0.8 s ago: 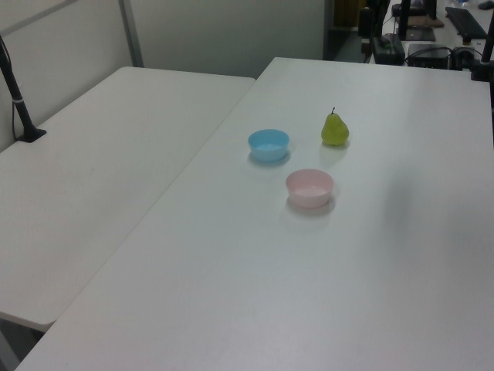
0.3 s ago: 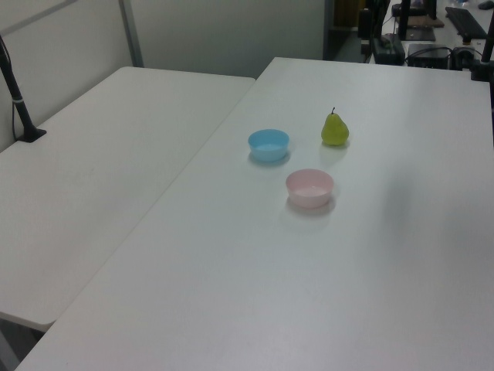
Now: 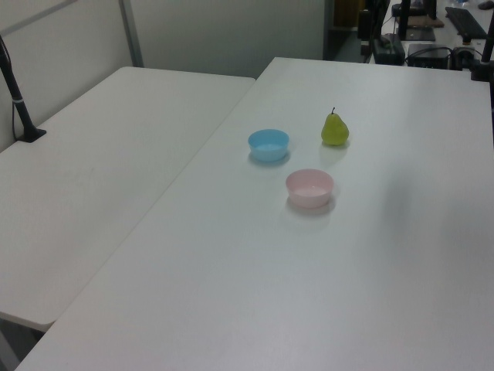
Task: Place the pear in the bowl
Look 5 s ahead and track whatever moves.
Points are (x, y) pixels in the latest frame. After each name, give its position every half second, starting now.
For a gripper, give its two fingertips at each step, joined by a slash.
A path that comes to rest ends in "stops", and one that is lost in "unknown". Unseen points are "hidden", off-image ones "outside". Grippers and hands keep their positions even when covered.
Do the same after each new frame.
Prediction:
green pear: (335, 130) (335, 130) (335, 130) (335, 130) (334, 130) (333, 131) (337, 113) (341, 99) (330, 126) (319, 155) (310, 179)
gripper: (376, 39)/(366, 55) (373, 47)/(364, 63) (364, 62)/(354, 77) (348, 93)/(339, 109) (340, 119)/(331, 135) (338, 129)/(331, 140) (341, 114)/(335, 125) (346, 96)/(340, 108) (338, 126)/(331, 141) (324, 151)/(318, 165) (314, 173)/(308, 188)

